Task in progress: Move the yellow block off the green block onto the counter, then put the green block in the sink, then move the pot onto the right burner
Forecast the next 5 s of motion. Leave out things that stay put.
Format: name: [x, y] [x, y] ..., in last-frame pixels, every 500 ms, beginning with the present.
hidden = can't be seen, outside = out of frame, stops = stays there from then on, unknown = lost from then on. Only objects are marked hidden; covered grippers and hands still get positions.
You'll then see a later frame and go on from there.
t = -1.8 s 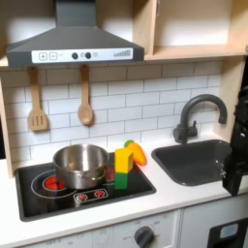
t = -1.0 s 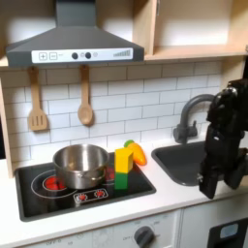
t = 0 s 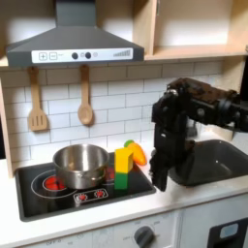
gripper: [171, 177] [166, 176] [169, 176] [169, 176] [169, 176] [169, 176] [153, 177] [130, 169] [106, 166] [95, 169] [96, 169]

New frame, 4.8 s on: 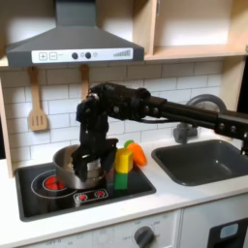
yellow block: [124, 160] [125, 160] [150, 177] [158, 178] [165, 179] stops
gripper: [93, 169] [102, 168] [113, 163] [118, 161] [119, 164] [118, 163] [120, 169] [127, 170] [126, 168] [120, 167] [119, 169]

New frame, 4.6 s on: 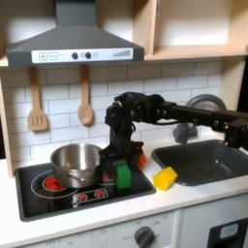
green block: [124, 177] [124, 177] [125, 178] [130, 172] [139, 163] [152, 159] [165, 159] [174, 160] [180, 161] [185, 164] [189, 176]
gripper: [120, 167] [120, 169] [122, 171] [123, 160] [134, 150] [149, 152] [163, 151] [172, 153] [180, 153] [183, 155] [187, 158]

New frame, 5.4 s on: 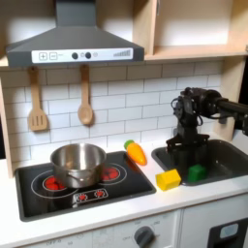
gripper: [186, 158] [180, 152] [161, 142] [138, 140] [118, 144] [106, 144] [91, 144] [79, 154] [79, 159] [80, 163] [85, 164]

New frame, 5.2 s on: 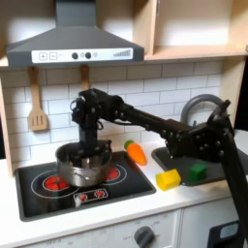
steel pot: [83, 164] [97, 164] [108, 164] [112, 164] stops
gripper: [90, 165] [104, 163] [114, 162] [120, 161] [120, 160] [120, 149] [126, 141] [145, 149] [160, 157] [163, 159] [170, 162]

